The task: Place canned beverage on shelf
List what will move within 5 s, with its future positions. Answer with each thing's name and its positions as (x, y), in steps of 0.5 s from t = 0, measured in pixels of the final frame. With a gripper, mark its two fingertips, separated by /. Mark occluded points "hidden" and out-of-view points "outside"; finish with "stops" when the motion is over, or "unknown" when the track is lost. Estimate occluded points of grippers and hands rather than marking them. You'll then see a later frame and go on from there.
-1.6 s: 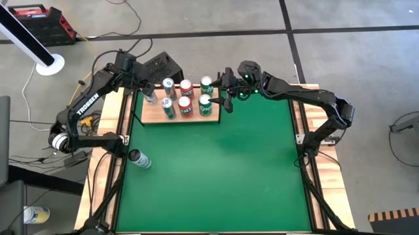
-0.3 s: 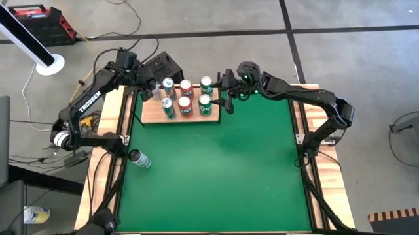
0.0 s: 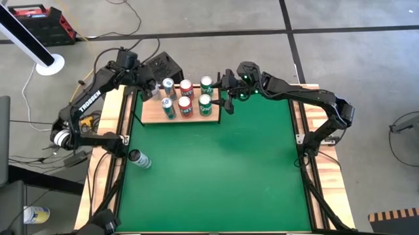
robot's left gripper: (151, 78)/(155, 87) (152, 79)/(155, 88) (152, 80)/(155, 89) (150, 79)/(154, 89) (149, 77)/(153, 88) (151, 78)/(155, 89) (162, 102)/(162, 116) (145, 141)/(142, 154) (141, 148)/(137, 161) (140, 149)/(136, 162) (139, 151)/(135, 164)

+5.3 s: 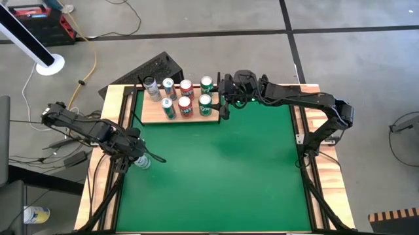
pale blue can with black lid: (140, 159) (147, 151) (154, 143) (162, 134) (166, 137) (170, 140) (173, 140) (172, 134) (170, 121) stops
robot's left gripper: (138, 152)/(134, 164) (152, 144)/(147, 155) (153, 116)/(149, 126) (160, 125)/(155, 135) (167, 129)/(160, 139) (171, 131)/(164, 142) (172, 133)/(165, 143) (173, 125)/(167, 139) (168, 112)/(170, 128) (166, 114)/(168, 129) (166, 116)/(167, 127)
robot's right gripper: (206, 106)/(209, 92) (206, 106)/(209, 92) (210, 118)/(208, 103) (198, 136)/(191, 122) (183, 139)/(177, 126) (177, 146)/(172, 133) (176, 151)/(171, 138) (176, 143)/(173, 133) (171, 132)/(169, 120) stops

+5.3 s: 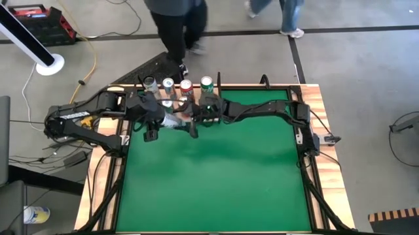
pale blue can with black lid: (168, 119) (155, 118) (153, 113) (152, 109) stops
robot's left gripper: (163, 114)/(165, 125) (149, 109)/(152, 120) (147, 104)/(148, 114) (148, 97)/(148, 107) (148, 97)/(148, 106) (147, 97)/(147, 106) (148, 97)/(148, 106) (147, 95)/(147, 107) (147, 94)/(147, 107) (146, 86)/(147, 100) (150, 92)/(153, 106)
robot's right gripper: (173, 128)/(172, 112) (197, 107)/(196, 90) (225, 98)/(226, 82) (234, 106)/(235, 90) (235, 108)/(236, 91) (234, 108)/(236, 92) (234, 108)/(235, 92) (234, 108)/(235, 92) (234, 108)/(235, 92) (234, 108)/(235, 92) (238, 113)/(239, 98)

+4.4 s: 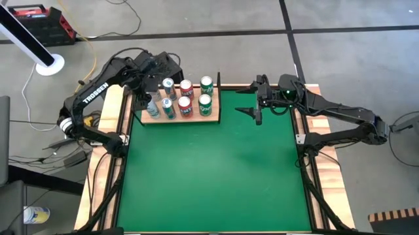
robot's left gripper: (146, 90)/(146, 103) (149, 86)/(153, 100) (168, 119)/(168, 134) (168, 125)/(169, 139) (166, 123)/(167, 136) (163, 123)/(165, 134) (164, 130)/(164, 130) stops
robot's right gripper: (234, 108)/(235, 92) (236, 112)/(237, 97) (241, 121)/(243, 109) (249, 125)/(251, 117) (253, 137)/(253, 136) (258, 130)/(259, 129) stops

